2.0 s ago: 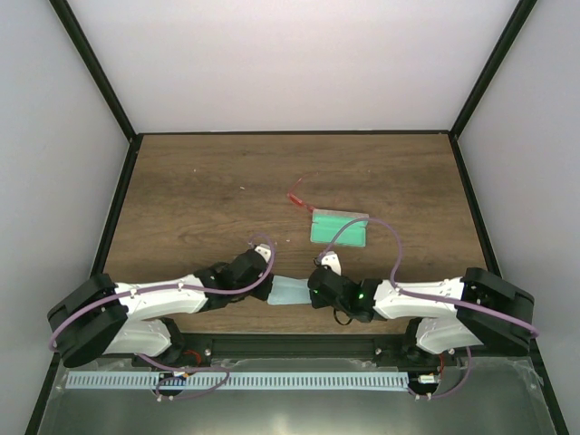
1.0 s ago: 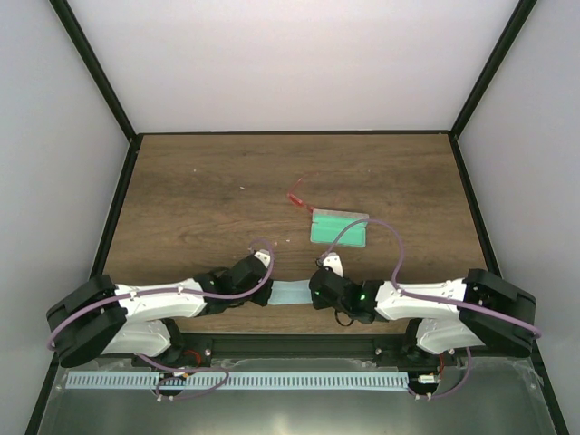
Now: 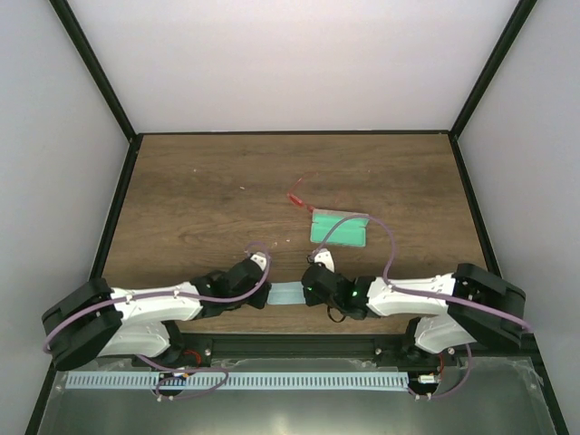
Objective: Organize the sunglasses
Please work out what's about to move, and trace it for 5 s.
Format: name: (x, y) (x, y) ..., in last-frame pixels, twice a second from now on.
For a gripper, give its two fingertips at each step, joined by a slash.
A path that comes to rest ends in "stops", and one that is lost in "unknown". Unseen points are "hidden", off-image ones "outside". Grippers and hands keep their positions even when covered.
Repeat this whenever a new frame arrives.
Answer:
light blue cleaning cloth: (290, 294) (290, 294) (290, 294) (290, 294) (291, 294) (292, 294) (292, 294) (292, 294) (292, 294) (295, 292) (302, 287)
robot's left gripper: (268, 284)/(271, 286) (265, 281)/(272, 284) (265, 280)/(273, 284) (266, 278)/(274, 281) (265, 276)/(274, 280) (262, 291)/(273, 293) (262, 290)/(272, 292) (266, 290)/(274, 292) (271, 293)/(271, 293) (273, 292)/(274, 292) (290, 279)/(290, 279)
robot's right gripper: (305, 282)/(310, 281) (302, 284)/(303, 284) (300, 291)/(301, 291) (297, 299)/(298, 298) (302, 288)/(311, 286) (310, 284)/(322, 282) (309, 288)/(316, 287) (310, 288)/(314, 287) (312, 288)/(312, 288) (313, 285)/(313, 285) (314, 279)/(314, 279)

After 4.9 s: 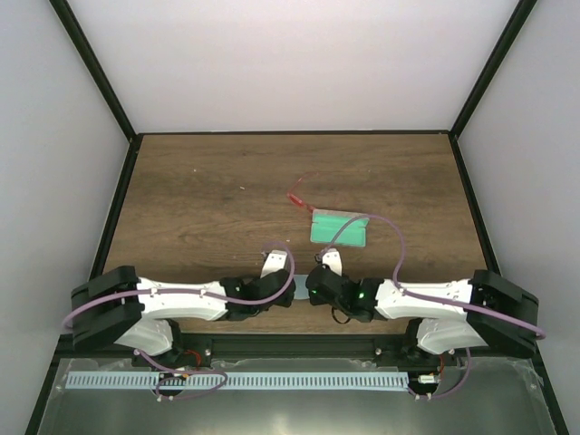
light blue cleaning cloth: (302, 287) hidden (324, 246) (329, 240) (333, 236) stops
robot's left gripper: (288, 280)/(288, 280) (301, 265)/(301, 265) (311, 243)/(311, 243) (317, 230)/(317, 230) (318, 226)/(318, 226) (318, 222)/(318, 223) (318, 226)/(318, 226) stops
robot's right gripper: (314, 280)/(314, 280) (323, 264)/(323, 264) (332, 241)/(332, 241) (338, 230)/(338, 230) (343, 227)/(343, 227) (347, 227)/(347, 227) (348, 228)/(348, 228) (350, 230)/(350, 230) (353, 232)/(353, 232) (356, 233)/(356, 233) (352, 228)/(361, 230)

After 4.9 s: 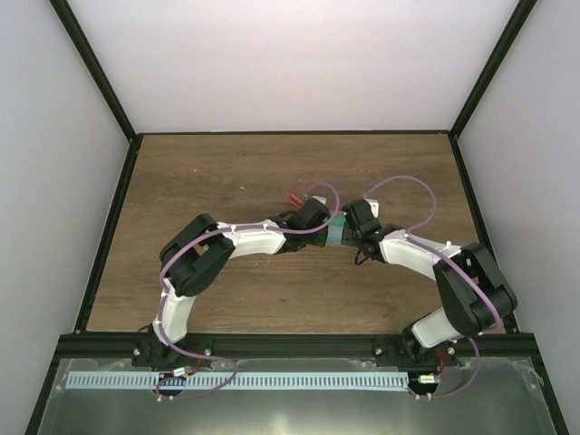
robot's left gripper: (317, 226)/(321, 228) (309, 223)/(325, 227) (304, 220)/(321, 224) (299, 219)/(316, 224) (296, 223)/(313, 228) (293, 222)/(310, 227) (305, 223)/(323, 229) (298, 220)/(316, 225) (301, 223)/(320, 229) (296, 219)/(316, 225) (272, 215)/(294, 219)
robot's right gripper: (352, 229)/(361, 231) (345, 226)/(348, 226) (347, 232)/(347, 232) (354, 233)/(354, 233) (350, 229)/(350, 229) (344, 229)/(344, 229) (340, 228)/(340, 228) (343, 231)/(343, 231) (346, 231)/(346, 231) (347, 230)/(349, 231) (364, 236)/(368, 237)

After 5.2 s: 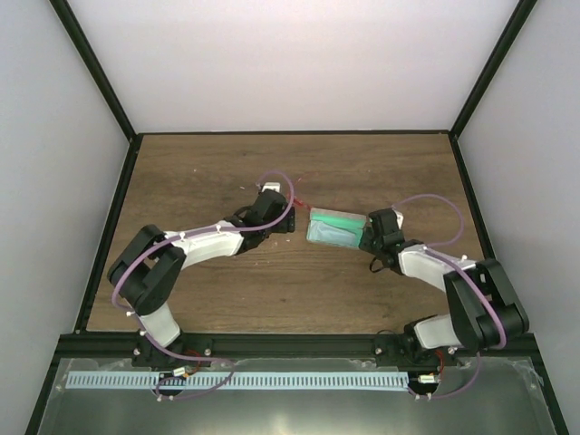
light blue cleaning cloth: (333, 236) (333, 236) (344, 230) (351, 227) stops
green glasses case: (336, 228) (336, 228) (349, 223) (358, 222) stops
red sunglasses: (310, 198) (310, 198) (311, 197) (311, 196) (311, 196) (311, 196) (306, 198) (295, 205) (285, 216) (281, 225) (277, 226)
robot's left gripper: (265, 209)/(292, 212) (262, 201)/(291, 202) (262, 210)/(290, 212) (261, 214)/(289, 216) (269, 180)/(289, 180) (279, 178)/(294, 180) (284, 183)/(290, 184) (276, 193)/(277, 193) (260, 202)/(260, 202) (259, 206)/(260, 206) (257, 206)/(257, 206)
robot's right gripper: (370, 237)/(374, 238) (361, 235)/(371, 238) (370, 235)/(370, 235) (378, 229)/(391, 235) (367, 220)/(383, 227) (367, 220)/(383, 225) (366, 220)/(383, 226) (362, 220)/(378, 225) (318, 214)/(336, 215) (298, 213)/(315, 213) (288, 216)/(293, 215)

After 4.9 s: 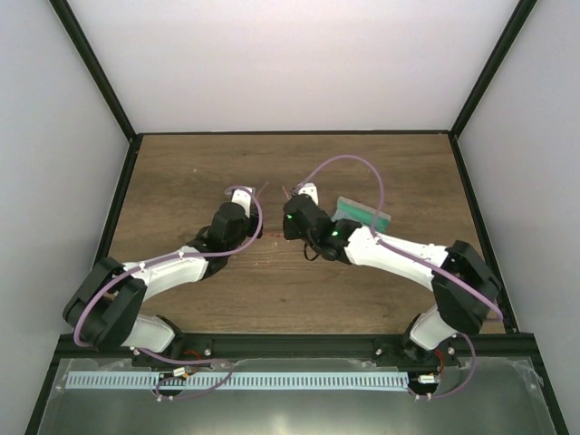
red sunglasses: (277, 226) (276, 228) (274, 230) (274, 230) (275, 230) (275, 232) (285, 236) (281, 253) (283, 255) (283, 257) (278, 264)
robot's left gripper: (258, 205)/(259, 205) (254, 209)/(254, 209) (255, 207)/(256, 207) (259, 207)/(259, 207) (260, 205)/(260, 205) (261, 206)/(261, 206) (273, 209)/(275, 209) (262, 227)/(267, 228) (252, 221)/(276, 226) (242, 252)/(263, 255) (241, 259)/(263, 262)
robot's right gripper: (289, 215)/(295, 214) (277, 231)/(285, 228) (268, 229)/(294, 215) (268, 242)/(292, 224) (271, 246)/(291, 230) (276, 245)/(286, 236) (289, 245)/(297, 240) (296, 230)/(318, 223) (303, 228)/(313, 225) (307, 241)/(308, 240) (302, 250)/(302, 250)

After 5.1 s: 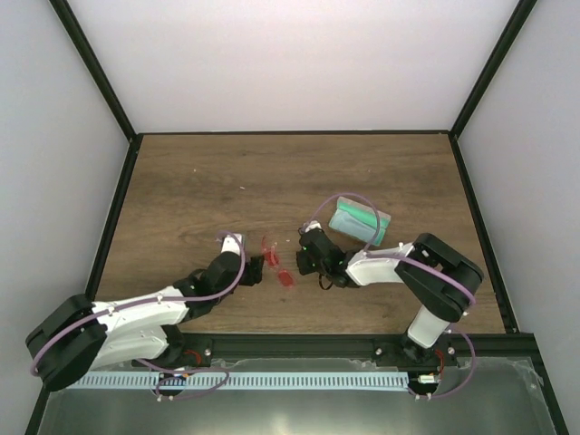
robot's left gripper: (242, 254)/(264, 257) (234, 235)/(258, 237) (230, 232)/(253, 232) (231, 251)/(249, 251) (231, 249)/(249, 249) (230, 249)/(249, 250) (233, 248)/(252, 248) (235, 241)/(254, 241) (235, 238)/(254, 238) (238, 233)/(258, 233) (245, 234)/(264, 235)
robot's right gripper: (301, 252)/(301, 252) (298, 254)/(298, 254) (277, 278)/(289, 271) (278, 267)/(294, 262) (270, 278)/(271, 278) (264, 288)/(265, 288) (274, 279)/(280, 277) (295, 262)/(300, 261) (287, 263)/(290, 263) stops

